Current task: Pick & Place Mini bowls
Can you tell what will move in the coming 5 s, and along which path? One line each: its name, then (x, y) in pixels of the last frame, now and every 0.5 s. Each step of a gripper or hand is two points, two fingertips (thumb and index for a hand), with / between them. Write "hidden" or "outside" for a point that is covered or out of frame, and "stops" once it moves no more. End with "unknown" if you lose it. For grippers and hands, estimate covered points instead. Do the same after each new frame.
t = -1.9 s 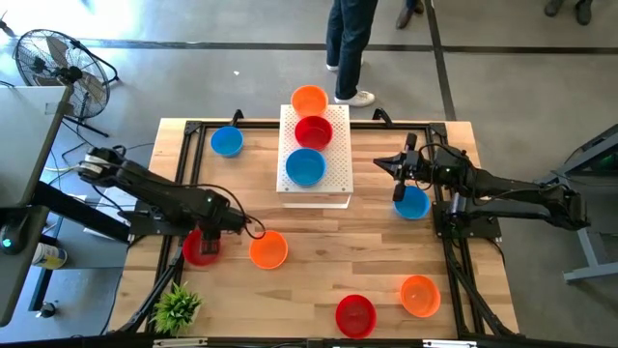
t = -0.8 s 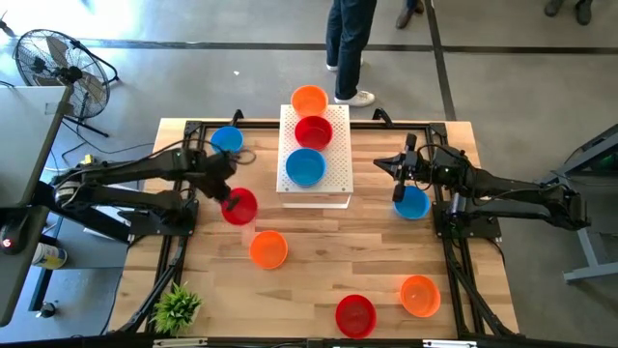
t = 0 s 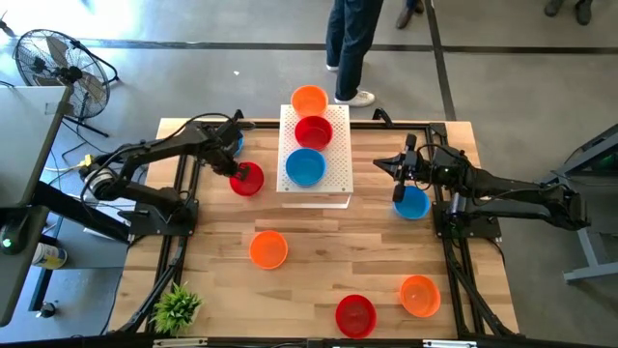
blue bowl: (305, 167) (305, 167) (305, 167) (300, 169) (298, 171) (308, 173) (330, 173) (329, 174) (321, 170) stops
robot's left gripper: (234, 174)/(234, 174) (229, 170)/(233, 173) (245, 185)/(246, 193) (247, 188)/(248, 200) (244, 191)/(245, 195) stops
robot's right gripper: (374, 162)/(374, 162) (374, 161)/(374, 161) (374, 160)/(374, 160) (374, 160)/(374, 160) (374, 160)/(374, 160) (374, 160)/(374, 160) (371, 166)/(371, 166) (351, 183)/(351, 183) (340, 179)/(340, 179) (339, 177)/(339, 177) (339, 174)/(339, 174)

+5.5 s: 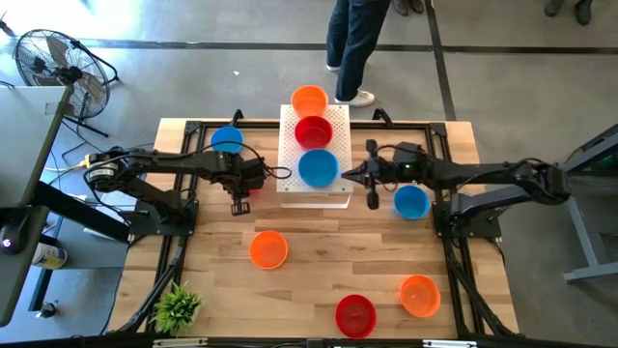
red bowl: (247, 180) (247, 180) (247, 180) (246, 179) (252, 165) (269, 129) (301, 117) (314, 127) stops
robot's left gripper: (246, 192)/(246, 192) (248, 189)/(248, 189) (248, 188)/(249, 193) (248, 190)/(249, 197) (245, 190)/(245, 190) (261, 150)/(261, 150) (300, 135)/(300, 135) (311, 146)/(311, 146) (312, 145)/(312, 146) (311, 139)/(309, 148) (308, 132)/(306, 142)
robot's right gripper: (341, 176)/(341, 176) (361, 181)/(361, 181) stops

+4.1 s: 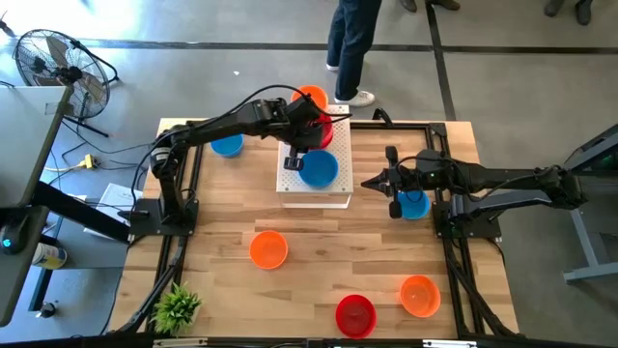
blue bowl: (411, 202) (411, 202) (411, 202) (411, 202) (411, 202) (411, 202) (411, 202) (411, 202) (407, 202) (398, 205) (386, 203)
robot's left gripper: (312, 145)/(312, 146) (310, 137)/(308, 147) (307, 132)/(306, 142) (302, 136)/(302, 139) (294, 137)/(294, 137) (279, 150)/(279, 150) (273, 151)/(273, 152) stops
robot's right gripper: (361, 185)/(361, 185) (361, 185)/(361, 185) (361, 185)/(361, 185) (361, 185)/(361, 185) (362, 185)/(362, 185) (363, 185)/(363, 185) (381, 193)/(383, 190) (396, 211)/(403, 206) (392, 215)/(398, 211) (386, 216)/(386, 216) (377, 229)/(377, 229)

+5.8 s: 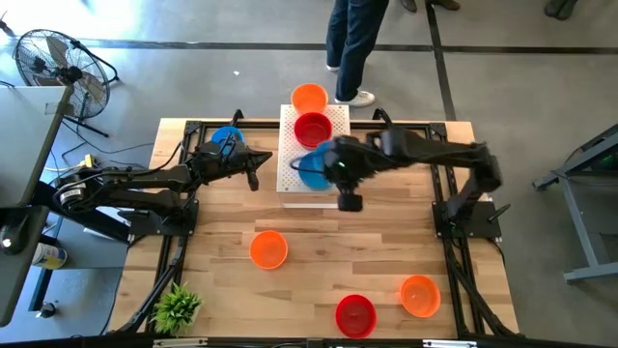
blue bowl: (333, 159) (316, 165) stops
orange bowl: (420, 296) (420, 296) (420, 296) (420, 296) (420, 296) (420, 296) (420, 296) (420, 296) (420, 296) (420, 296) (411, 272)
robot's right gripper: (334, 184)/(334, 184) (320, 185)/(320, 185) (321, 186)/(320, 181) (329, 183)/(329, 180) (345, 183)/(345, 183) (336, 181)/(336, 181) (342, 197)/(342, 197) (352, 225)/(352, 225) (368, 257)/(368, 256) (414, 279)/(414, 271) (410, 289)/(408, 280)

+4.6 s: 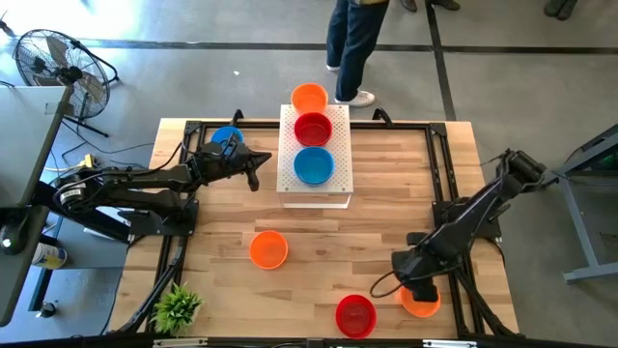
orange bowl: (420, 296) (409, 266) (399, 236) (390, 205) (388, 173) (386, 148) (386, 148) (386, 148) (386, 148) (385, 148) (380, 147)
robot's right gripper: (415, 281)/(414, 272) (411, 289)/(408, 281) (403, 266)/(402, 266) (398, 185)/(398, 185) (399, 153)/(399, 153) (398, 146)/(399, 146) (398, 147)/(402, 142) (385, 156)/(392, 148) (399, 147)/(409, 146) (397, 147)/(402, 147) (393, 149)/(394, 149)

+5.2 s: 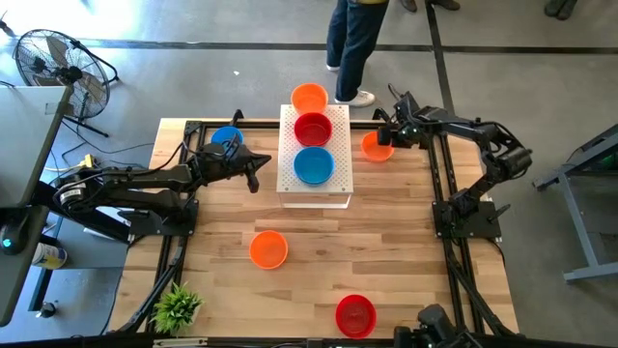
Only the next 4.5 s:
orange bowl: (378, 146) (381, 110) (343, 89) (322, 85) (315, 91) (312, 93) (310, 95) stops
human hand: outside outside outside outside outside (396, 11)/(400, 15) (379, 17)/(384, 21) stops
robot's right gripper: (391, 147)/(391, 147) (396, 114)/(396, 114) (362, 82)/(362, 82) (332, 86)/(332, 86) (332, 88)/(332, 88) (331, 88)/(331, 88) (326, 90)/(328, 89) stops

